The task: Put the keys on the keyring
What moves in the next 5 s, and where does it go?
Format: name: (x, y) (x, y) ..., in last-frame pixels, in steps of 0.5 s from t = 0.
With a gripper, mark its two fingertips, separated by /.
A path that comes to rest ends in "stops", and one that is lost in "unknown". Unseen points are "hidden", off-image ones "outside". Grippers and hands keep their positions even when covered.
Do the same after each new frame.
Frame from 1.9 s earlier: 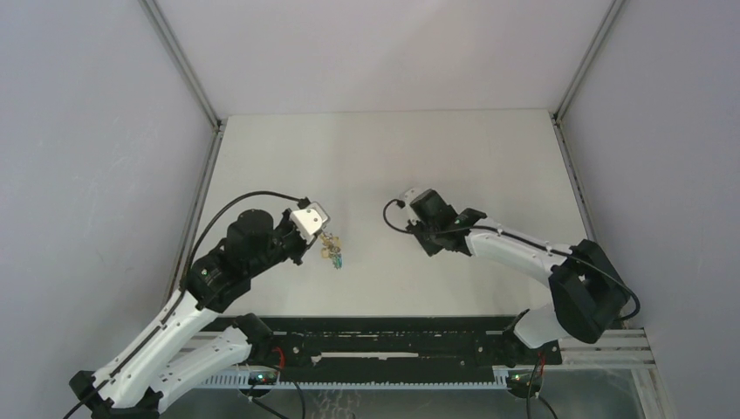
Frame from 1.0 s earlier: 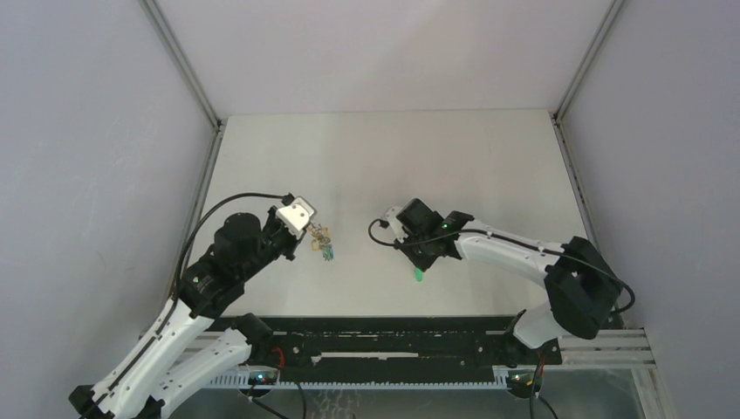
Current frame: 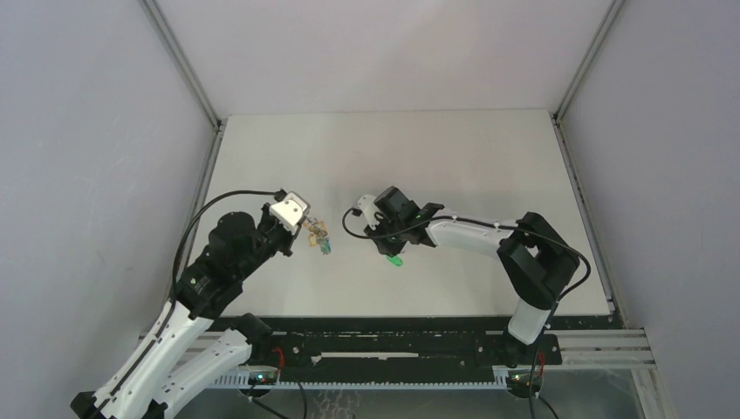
large keyring with tagged keys: (316, 230) (316, 230) (316, 230) (316, 230) (317, 231) (320, 233) (328, 238) (344, 245) (355, 251) (357, 259) (356, 262)
key with green tag: (394, 259) hidden (394, 259) (393, 259) (392, 258) (388, 250) (391, 244) (394, 245) (388, 250) (377, 255) (372, 258)
robot's left gripper: (305, 215)/(305, 215) (304, 215)/(304, 215) (304, 215)/(304, 215) (305, 215)/(305, 215) (306, 215)/(306, 215) (308, 216)/(308, 216) (323, 227)/(323, 227) (343, 241)/(343, 241) (354, 247)/(354, 247) (355, 258)/(355, 258) (354, 258)/(354, 258)
robot's right gripper: (381, 250)/(383, 247) (390, 258)/(393, 254) (386, 253)/(388, 250) (387, 253)/(388, 251) (385, 250)/(386, 249) (387, 247)/(387, 247) (388, 237)/(388, 236) (395, 238)/(395, 238) (388, 246)/(388, 246) (376, 250)/(376, 250) (370, 257)/(370, 256)

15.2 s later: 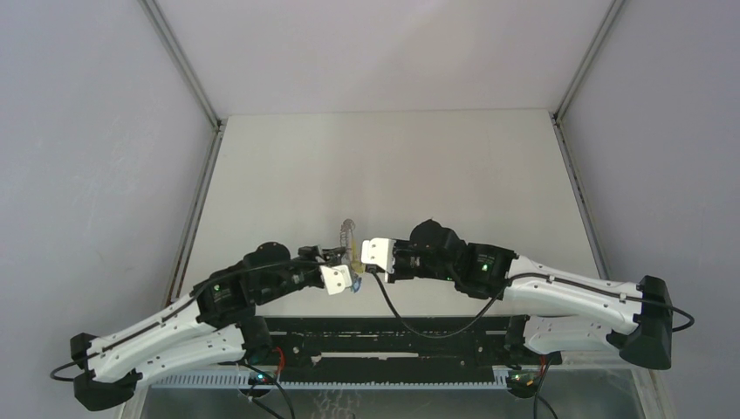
large keyring with tagged keys: (350, 255) (319, 243) stops
robot's left gripper: (346, 249)/(346, 249) (317, 237)/(317, 237) stops
robot's right gripper: (376, 256)/(376, 256) (413, 270)/(413, 269) (422, 274)/(422, 273) (404, 258)/(404, 258) stops

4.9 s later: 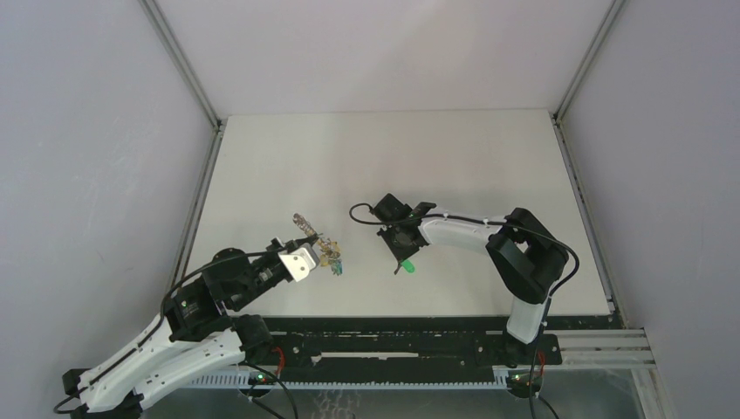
large keyring with tagged keys: (320, 244) (325, 247) (340, 254) (349, 255) (355, 256) stops
key with green tag: (405, 267) hidden (392, 233) (383, 244) (376, 252) hidden hidden hidden hidden hidden hidden
robot's left gripper: (319, 235)/(319, 235) (324, 239)/(324, 239) (340, 248)/(340, 248) (352, 247)/(352, 247) (353, 251)/(353, 251) stops
robot's right gripper: (402, 257)/(402, 257) (398, 244)/(398, 243) (394, 228)/(394, 227) (383, 236)/(383, 236) (374, 249)/(374, 249) (370, 255)/(370, 254) stops

